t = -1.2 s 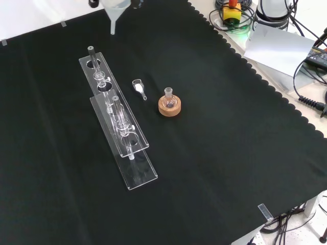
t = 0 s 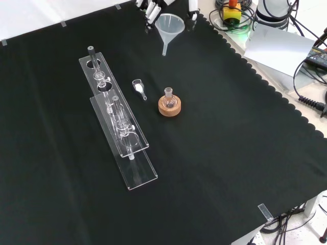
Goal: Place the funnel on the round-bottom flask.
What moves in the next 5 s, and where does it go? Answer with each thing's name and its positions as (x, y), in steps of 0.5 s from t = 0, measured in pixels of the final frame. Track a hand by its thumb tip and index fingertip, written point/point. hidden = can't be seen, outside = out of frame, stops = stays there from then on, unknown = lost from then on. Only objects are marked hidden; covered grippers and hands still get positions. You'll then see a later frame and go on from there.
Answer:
translucent plastic funnel: (169, 29) (171, 41) (173, 51) (177, 58) (176, 61) (174, 63) (174, 65) (173, 68) (172, 70) (172, 72) (171, 74)
white five-fingered robot hand: (189, 29)/(148, 32) (191, 40)/(151, 44) (193, 49)/(153, 55) (197, 55)/(158, 64) (196, 58)/(158, 67) (194, 60)/(155, 69) (193, 62)/(155, 71) (192, 64)/(154, 73) (190, 66)/(153, 75) (189, 68)/(153, 77) (188, 70)/(152, 79)

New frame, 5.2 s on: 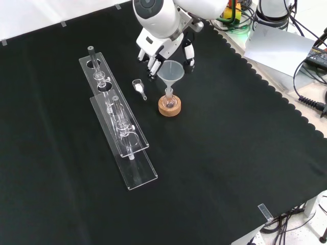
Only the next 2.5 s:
translucent plastic funnel: (171, 75) (170, 76) (169, 78) (168, 79) stops
white five-fingered robot hand: (188, 71)/(152, 80) (187, 72)/(149, 81) (186, 74)/(147, 83) (185, 75)/(145, 85) (186, 70)/(144, 78) (187, 65)/(143, 72)

